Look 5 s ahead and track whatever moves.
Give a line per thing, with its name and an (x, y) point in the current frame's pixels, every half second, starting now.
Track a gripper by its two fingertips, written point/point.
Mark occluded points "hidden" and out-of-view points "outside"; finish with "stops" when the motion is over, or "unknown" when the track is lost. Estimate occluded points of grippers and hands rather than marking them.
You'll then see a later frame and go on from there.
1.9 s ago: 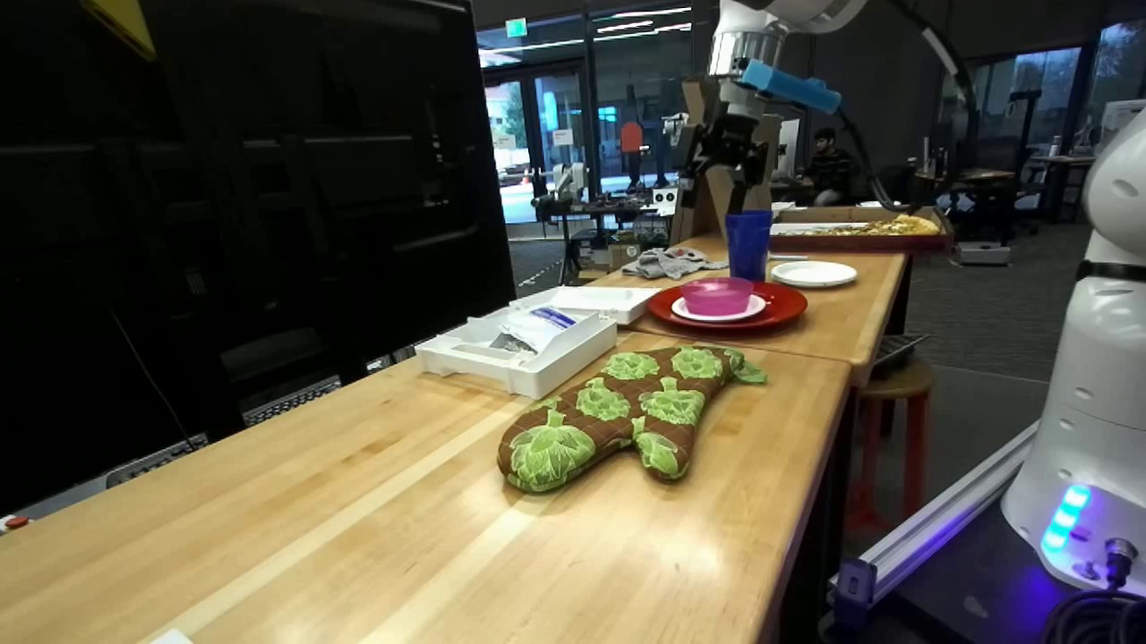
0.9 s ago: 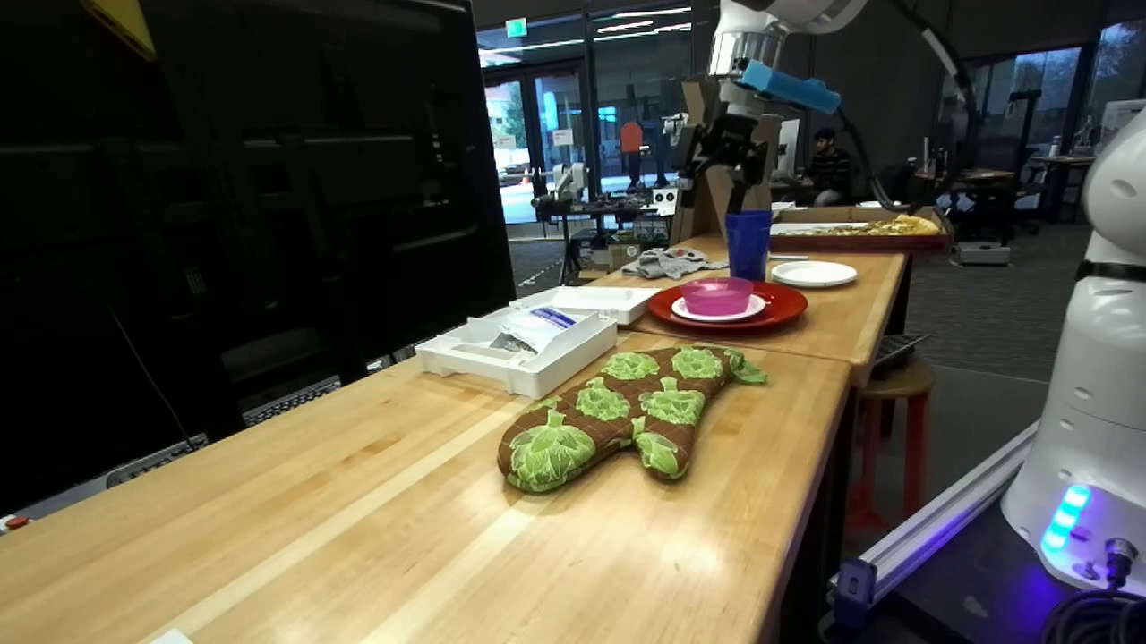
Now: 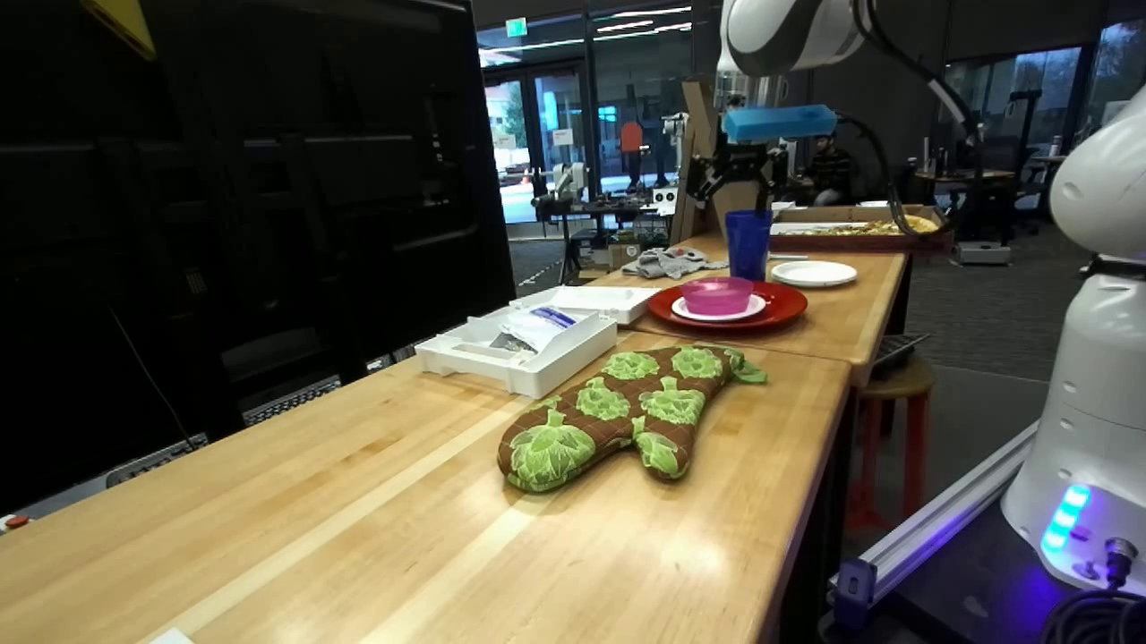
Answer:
gripper: (757, 220)/(706, 225) (786, 218)/(733, 220) (807, 215)/(754, 216) (817, 214)/(763, 214) (819, 213)/(765, 213) (819, 203)/(766, 203) (812, 198)/(761, 197) (805, 196)/(756, 197) (804, 192)/(758, 195) stops

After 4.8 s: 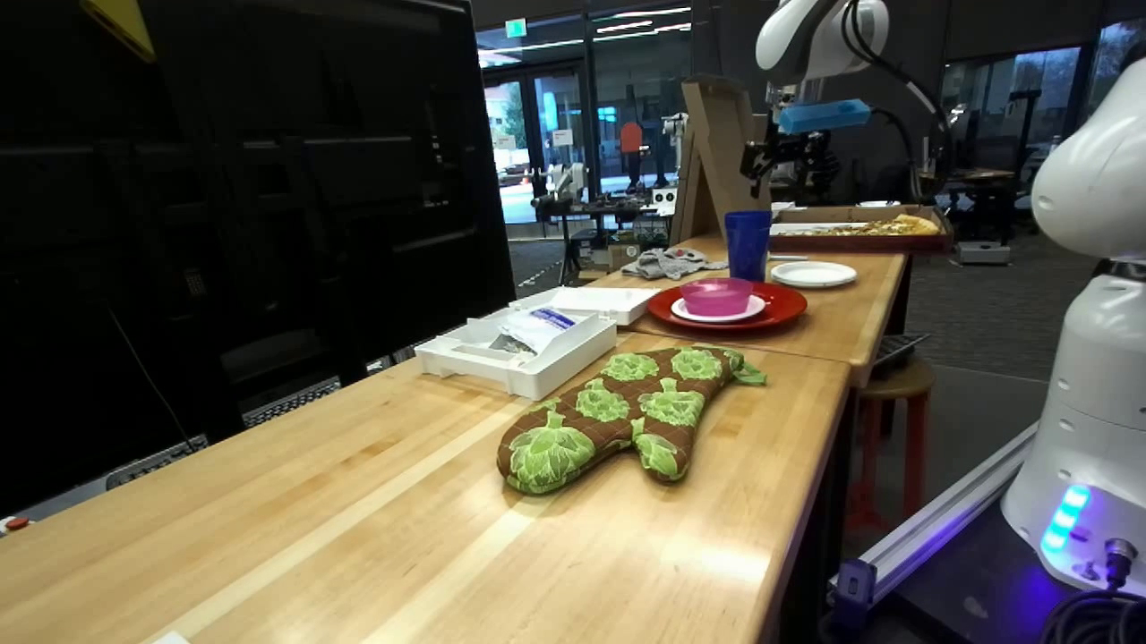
blue plastic cup: (748, 245) (748, 245) (748, 245) (748, 245) (750, 245) (754, 245) (758, 245) (761, 241) (761, 229) (768, 216) (767, 212)
gripper: (798, 192)/(757, 198) (792, 196)/(754, 203) (787, 202)/(752, 210) (787, 208)/(753, 216) (788, 215)/(755, 223) (779, 220)/(764, 224) (776, 222)/(774, 222) (780, 222)/(779, 222) (779, 203)/(777, 203) (786, 186)/(785, 186) (786, 179)/(784, 180)

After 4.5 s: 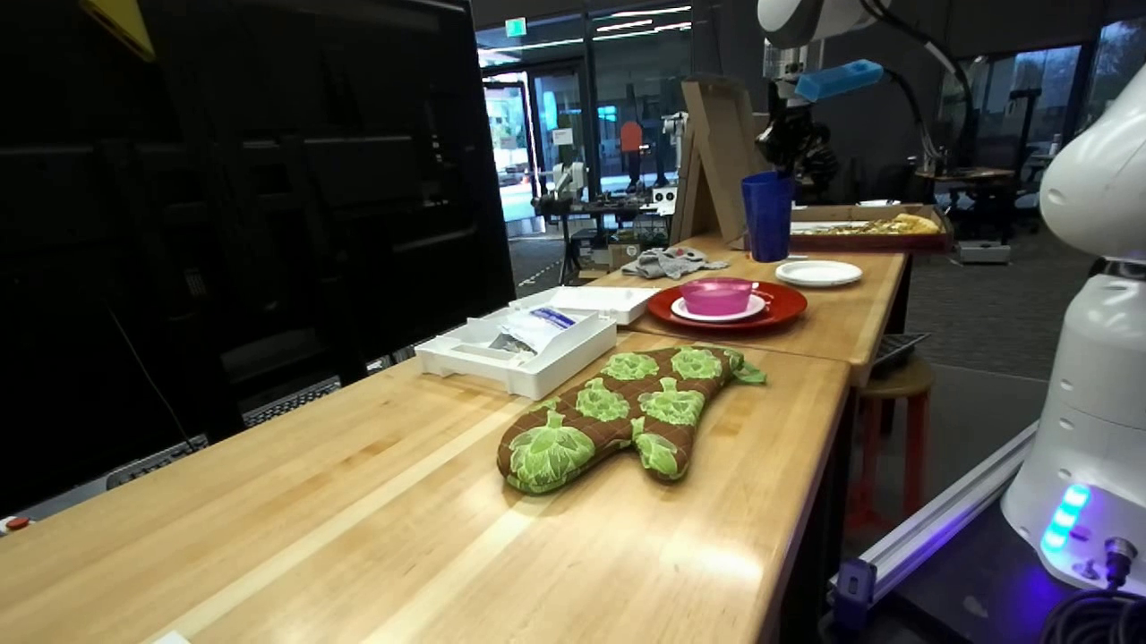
gripper: (786, 185)/(785, 186) (785, 179)/(784, 180) (785, 177)/(784, 178) (793, 180)/(791, 181) (795, 189)/(793, 191) (803, 194)/(801, 195) (780, 192)/(779, 194) (768, 202)/(767, 204) stops

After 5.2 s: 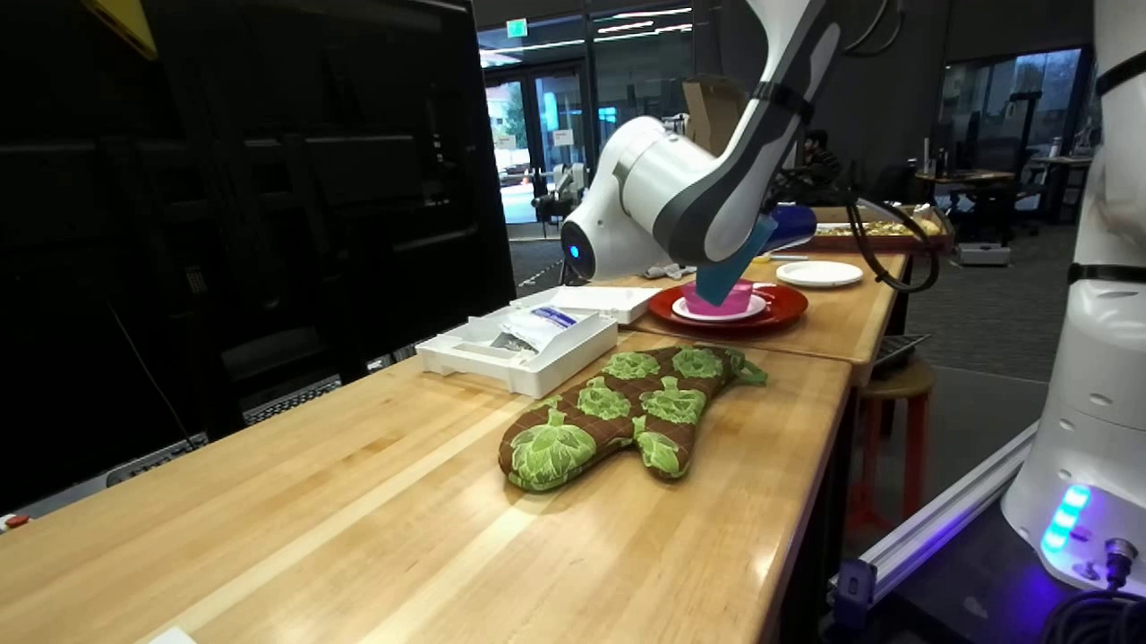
blue plastic cup: (774, 225) (774, 220) (775, 215) (777, 208) (775, 202) (775, 204) (772, 202) (772, 200) (773, 197) stops
gripper: (764, 207)/(763, 209) (765, 199)/(764, 201) (761, 202)/(759, 204) (760, 199)/(758, 201) (759, 193)/(758, 195) (757, 197)/(756, 199) (754, 196)/(753, 198) (755, 194)/(753, 195) (755, 195)/(754, 197) (753, 195)/(752, 197) (749, 187)/(749, 189)

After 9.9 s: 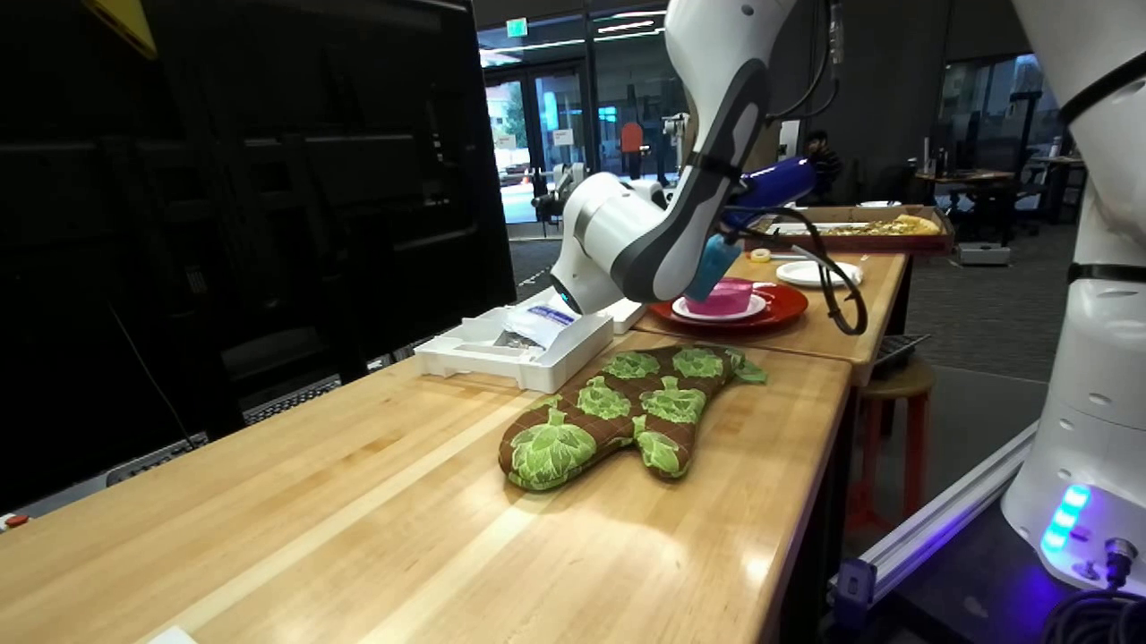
blue plastic cup: (772, 188) (770, 186) (768, 188) (768, 192) (767, 196) (761, 205) (764, 211) (763, 211) (758, 212) (752, 213) (748, 213)

